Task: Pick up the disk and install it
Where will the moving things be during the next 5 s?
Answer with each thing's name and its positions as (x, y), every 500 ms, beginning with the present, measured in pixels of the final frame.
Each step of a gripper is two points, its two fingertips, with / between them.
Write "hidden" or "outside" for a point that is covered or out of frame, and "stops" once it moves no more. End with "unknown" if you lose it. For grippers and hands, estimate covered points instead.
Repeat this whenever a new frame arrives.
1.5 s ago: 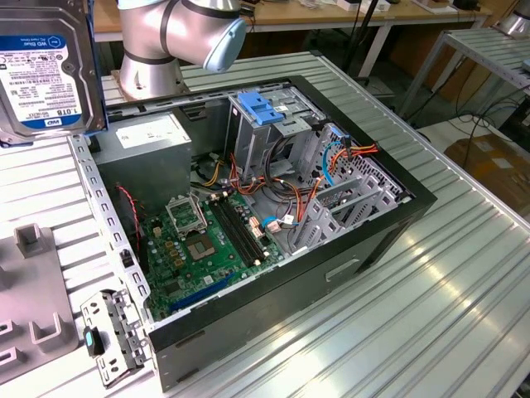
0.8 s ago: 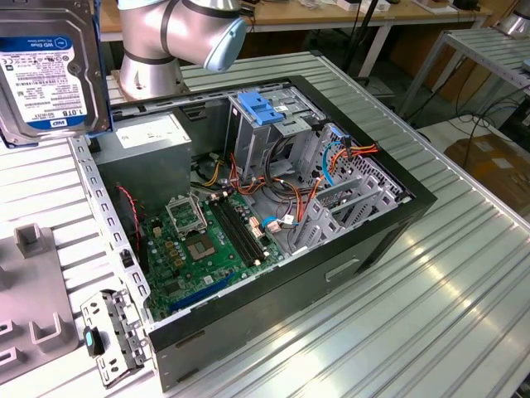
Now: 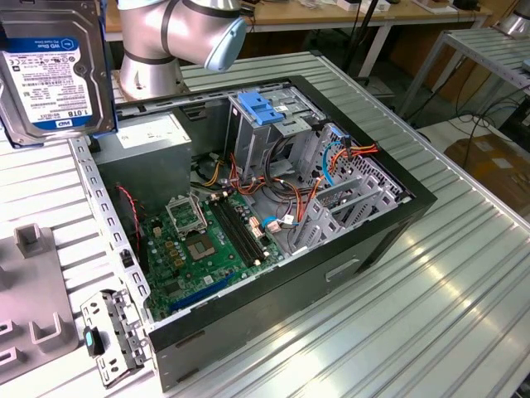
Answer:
hard disk in blue caddy: (49, 73) (52, 74) (56, 75) (60, 75) (69, 76) (82, 76) (97, 74) (110, 73) (123, 72) (135, 72) (146, 71)
gripper: outside outside/(0, 52) (5, 36)/(8, 52) (9, 39)/(12, 55) (17, 41)/(19, 57) (37, 41)/(41, 57) (55, 40)/(59, 56) (70, 40)/(75, 55) (84, 39)/(89, 54) (98, 39)/(104, 53) (112, 39)/(117, 53)

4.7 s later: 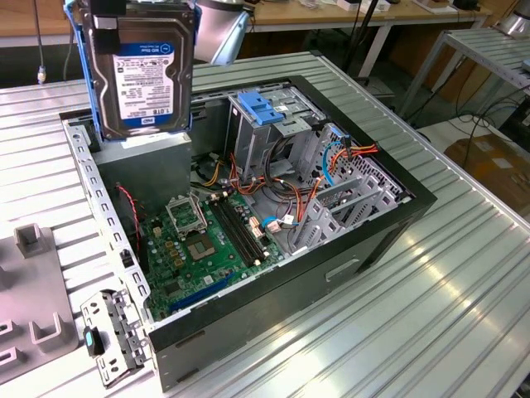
hard disk in blue caddy: (140, 71) (150, 71) (159, 71) (169, 71) (171, 72) (172, 73) (174, 75) (175, 76) (176, 77) stops
gripper: (103, 39)/(108, 53) (117, 39)/(123, 53) (135, 38)/(142, 52) (137, 38)/(143, 52) (138, 39)/(144, 53) (139, 41)/(145, 54) (140, 42)/(147, 56) (141, 44)/(148, 58) (142, 45)/(149, 59) stops

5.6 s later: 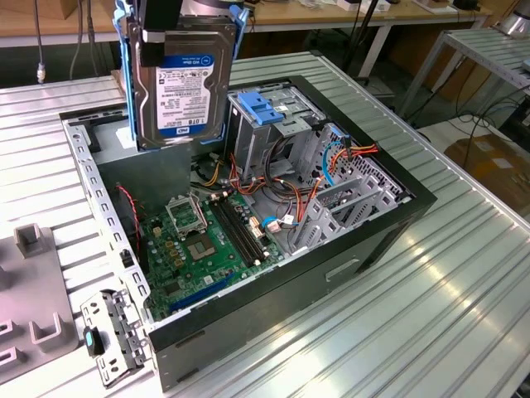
hard disk in blue caddy: (181, 82) (183, 86) (186, 90) (190, 95) (199, 95) (205, 94) (211, 93) (211, 93) (212, 93) (215, 96) (226, 110)
gripper: (146, 50)/(153, 65) (148, 54)/(156, 69) (152, 58)/(159, 74) (156, 62)/(163, 78) (162, 63)/(171, 78) (171, 62)/(180, 77) (177, 62)/(186, 77) (178, 62)/(187, 77) (178, 62)/(187, 77) (180, 64)/(189, 80) (192, 79)/(201, 96)

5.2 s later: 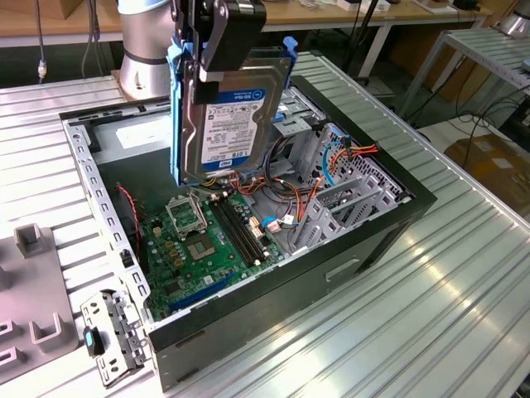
hard disk in blue caddy: (230, 116) (244, 119) (258, 122) (272, 125) (282, 127) (287, 126) (291, 125) (295, 124) (301, 123) (319, 119) (331, 121)
gripper: (197, 86)/(207, 103) (223, 89)/(234, 106) (233, 89)/(246, 106) (243, 97)/(257, 114) (258, 98)/(272, 115) (266, 97)/(280, 113) (268, 97)/(282, 113) (268, 97)/(282, 113) (276, 95)/(290, 111) (296, 91)/(310, 107) (308, 100)/(323, 115)

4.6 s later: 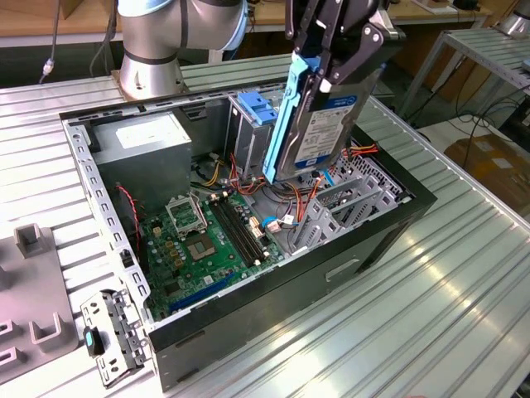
hard disk in blue caddy: (322, 119) (333, 121) (343, 126) (353, 133) (360, 138) (362, 142) (365, 146) (367, 149) stops
gripper: (299, 92)/(313, 107) (312, 100)/(327, 115) (328, 102)/(343, 117) (339, 113)/(355, 128) (349, 116)/(364, 130) (357, 119)/(372, 133) (359, 125)/(375, 139) (358, 129)/(374, 143) (357, 132)/(372, 146) stops

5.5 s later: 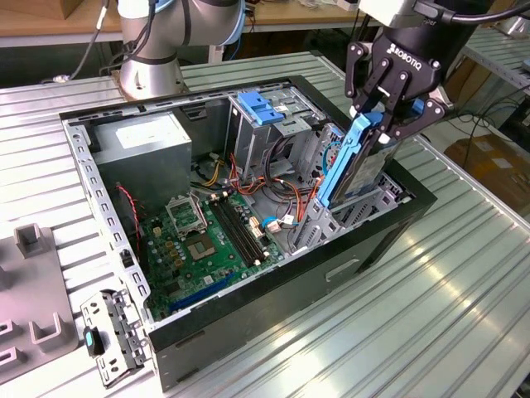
hard disk in blue caddy: (365, 155) (365, 156) (358, 168) (341, 200) (335, 212) stops
gripper: (355, 136)/(370, 150) (355, 137)/(370, 151) (353, 136)/(371, 153) (348, 146)/(366, 162) (352, 162)/(352, 163) (348, 169)/(349, 169) (344, 176)/(345, 176) stops

